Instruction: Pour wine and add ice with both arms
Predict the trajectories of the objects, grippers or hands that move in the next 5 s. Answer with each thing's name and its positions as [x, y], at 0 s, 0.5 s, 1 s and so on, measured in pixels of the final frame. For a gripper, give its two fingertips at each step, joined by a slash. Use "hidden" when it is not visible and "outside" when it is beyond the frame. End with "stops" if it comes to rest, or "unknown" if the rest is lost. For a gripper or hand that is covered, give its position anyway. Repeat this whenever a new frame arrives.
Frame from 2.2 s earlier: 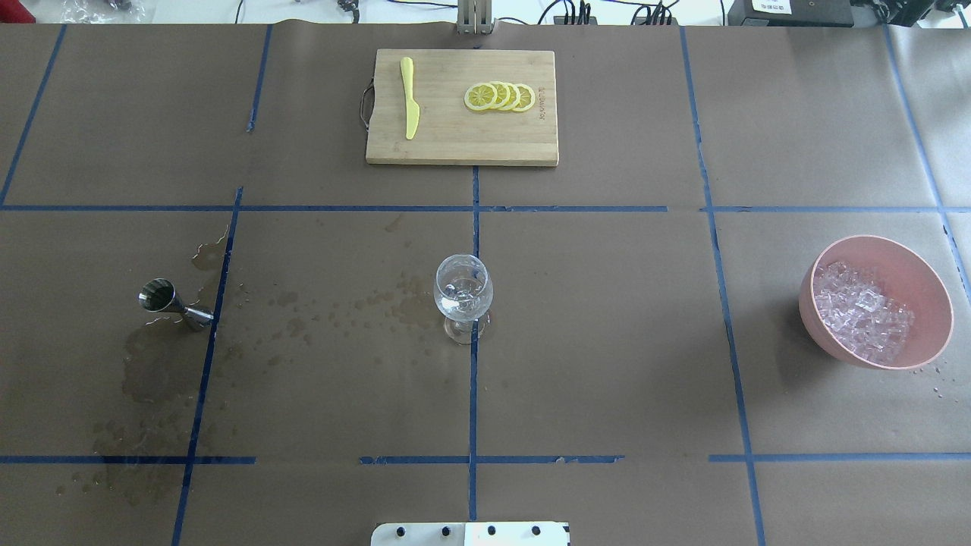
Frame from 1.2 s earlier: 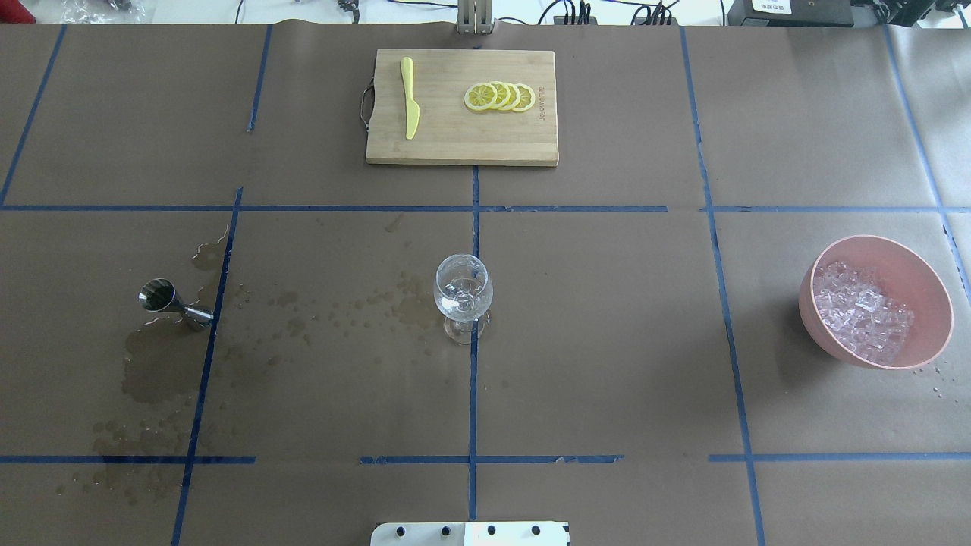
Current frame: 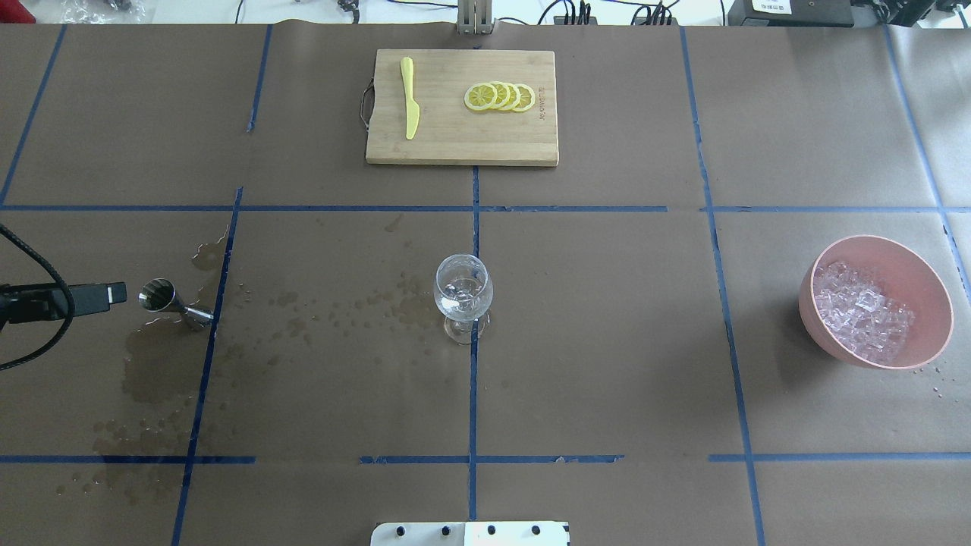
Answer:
steel jigger: [174, 303] [174, 303] [174, 303] [174, 303] [174, 303] [174, 303] [174, 303] [174, 303] [174, 303] [171, 285] [180, 258]
robot's left gripper: [60, 294]/[124, 293] [99, 359]/[161, 354] [113, 363]/[174, 359] [132, 344]/[192, 342] [158, 335]/[214, 332] [171, 324]/[223, 320] [159, 307]/[210, 301] [162, 301]/[207, 296] [174, 295]/[196, 292] [175, 279]/[189, 277] [187, 248]/[201, 246]
robot's right gripper: outside outside outside outside [961, 152]/outside [937, 158]/outside [914, 168]/outside [907, 171]/[969, 193] [907, 171]/[969, 193] [906, 172]/[969, 193] [897, 179]/[962, 198]

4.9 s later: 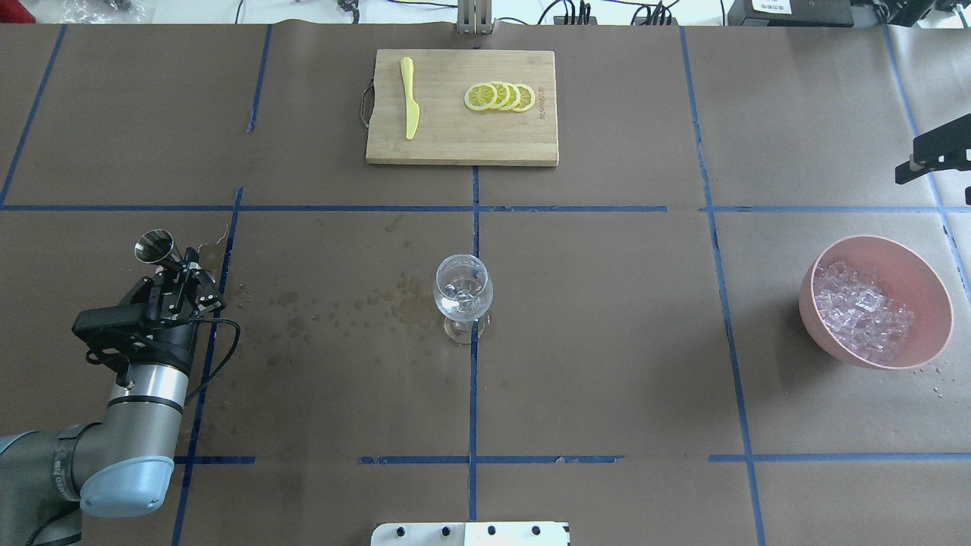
steel jigger: [174, 262] [216, 229] [256, 198] [325, 193] [363, 199] [391, 209] [400, 225] [409, 241] [408, 244] [400, 242] [393, 241]
robot's left gripper: [181, 252]/[195, 250] [222, 221]/[237, 220] [260, 189]/[276, 189] [327, 188]/[343, 191] [381, 203]/[396, 208] [385, 201]/[400, 207] [383, 207]/[398, 215] [401, 225]/[415, 235] [402, 226]/[413, 237] [395, 221]/[404, 233] [393, 219]/[400, 230]
robot's right gripper: [899, 178]/[964, 197] [893, 182]/[959, 199] [889, 198]/[956, 212] [894, 234]/[958, 245] [882, 242]/[945, 253] [872, 247]/[935, 258] [867, 251]/[929, 262] stops

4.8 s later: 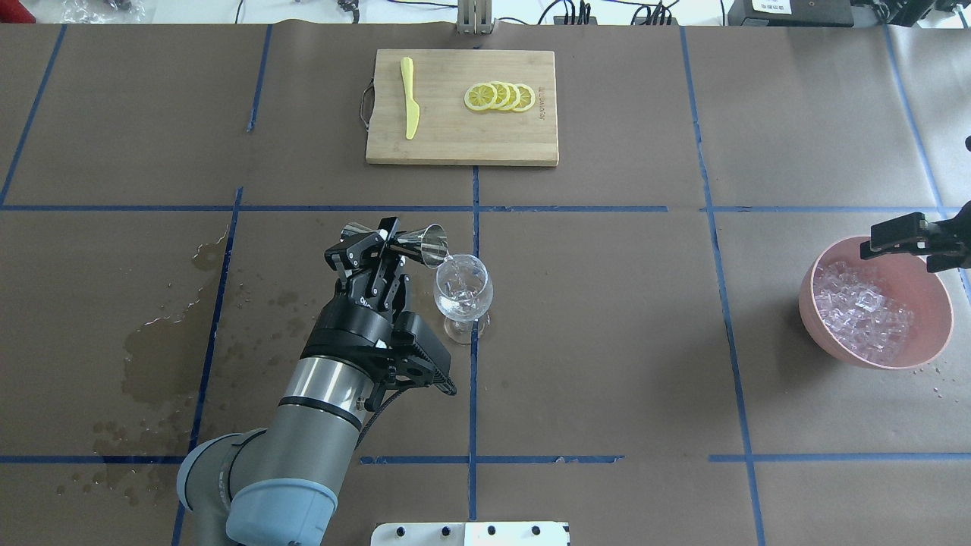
steel jigger: [394, 241] [390, 240] [393, 243] [396, 247] [399, 250] [399, 254] [397, 246] [376, 235] [327, 231] [301, 225] [289, 230]
robot's left gripper: [393, 219]/[401, 231] [390, 215]/[395, 226] [389, 215]/[393, 226] [397, 222]/[400, 233] [400, 226]/[404, 237] [398, 233]/[406, 244] [392, 220]/[404, 230] [376, 211]/[392, 220] [326, 215]/[342, 223] [312, 208]/[330, 215] [301, 213]/[318, 220]
robot's right gripper: [864, 252]/[926, 264] [864, 253]/[926, 264] [863, 253]/[925, 265] [863, 253]/[925, 264] [862, 252]/[924, 263] [860, 250]/[922, 262] [861, 251]/[923, 263] [858, 259]/[921, 269] [855, 264]/[918, 272] [855, 267]/[918, 276] [852, 273]/[910, 281]

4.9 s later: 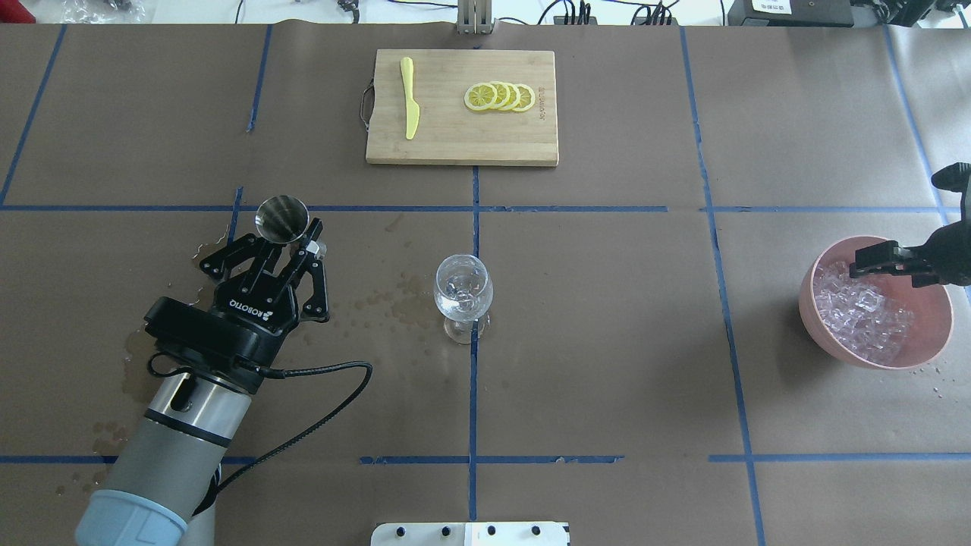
steel jigger: [290, 229] [287, 236] [282, 241] [277, 246] [272, 251] [226, 265] [175, 280] [134, 282] [120, 285] [136, 291] [147, 295]
clear ice cube: [868, 302] [868, 302] [868, 303] [868, 304] [868, 305] [867, 299] [867, 293] [860, 285] [851, 279] stops
robot's left gripper: [301, 212]/[319, 219] [301, 221]/[318, 227] [298, 224]/[314, 231] [295, 226]/[312, 232] [289, 232]/[305, 239] [245, 260]/[259, 266] [188, 274]/[201, 277] [147, 272]/[160, 274] [130, 275]/[144, 276] [148, 283]/[162, 284] [159, 287]/[173, 289]
robot's right gripper: [853, 271]/[911, 280] [844, 286]/[901, 296] [846, 298]/[898, 307] [862, 302]/[878, 305] [866, 301]/[883, 304] [870, 293]/[887, 296] [867, 288]/[884, 291] [857, 282]/[874, 285] [849, 275]/[866, 278] stops

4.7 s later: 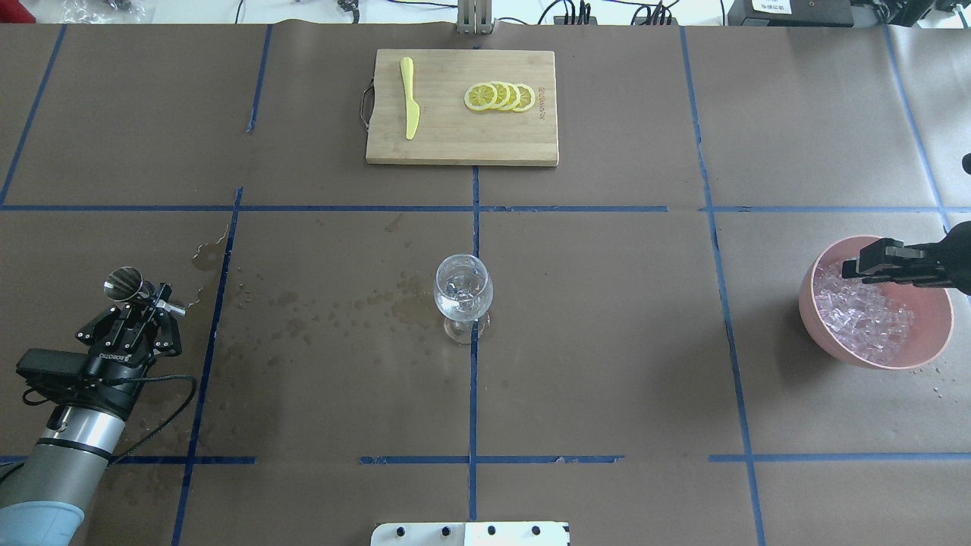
steel jigger: [143, 293] [149, 296] [156, 300] [162, 303] stops
clear ice cube: [847, 275] [846, 274] [846, 274] [845, 273] [844, 272] [843, 271] [838, 267] [792, 262] [691, 256] [589, 251] [493, 264]
robot's left gripper: [153, 285]/[167, 286] [161, 288]/[175, 290] [165, 291]/[178, 292] [164, 292]/[183, 294] [158, 295]/[193, 300] [153, 306]/[208, 317] [128, 317]/[182, 333] [132, 343]/[185, 363] [103, 376]/[153, 400] [81, 405]/[130, 429] [61, 415]/[116, 437]
robot's right gripper: [845, 270]/[861, 274] [844, 269]/[860, 273] [844, 269]/[860, 273] [843, 268]/[860, 272] [843, 268]/[859, 272] [841, 267]/[857, 270] [834, 261]/[850, 265] [822, 251]/[838, 256] [749, 224]/[763, 231] [597, 226]/[615, 234] [490, 268]/[509, 274]

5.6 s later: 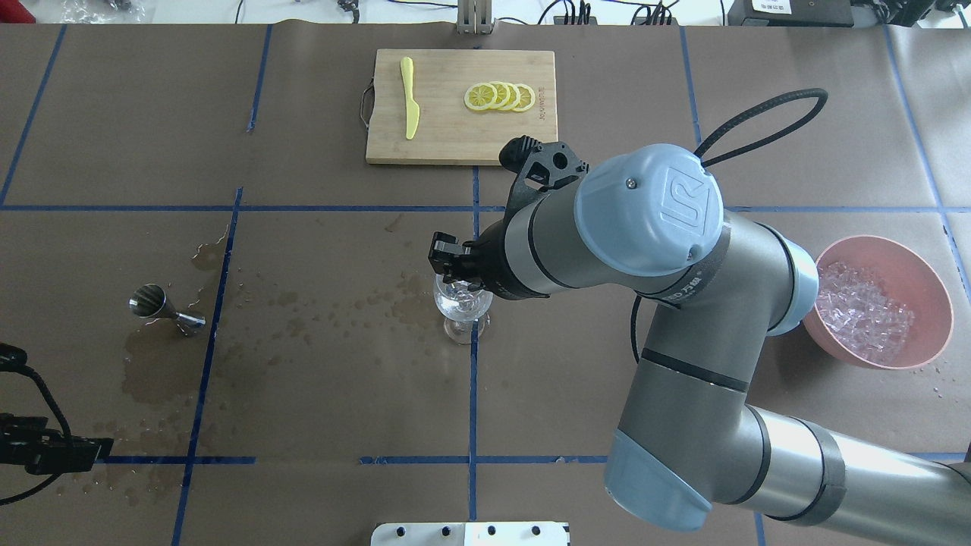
robot's left gripper: [45, 428]/[106, 449] [36, 433]/[99, 453] [15, 411]/[80, 435] outside/[24, 327] outside outside outside outside outside outside outside
robot's right gripper: [450, 274]/[470, 281] [439, 270]/[477, 283] [434, 254]/[502, 279] [486, 213]/[556, 240] [543, 187]/[612, 208] [669, 143]/[736, 151] [828, 124]/[892, 116] [959, 147]/outside outside outside outside

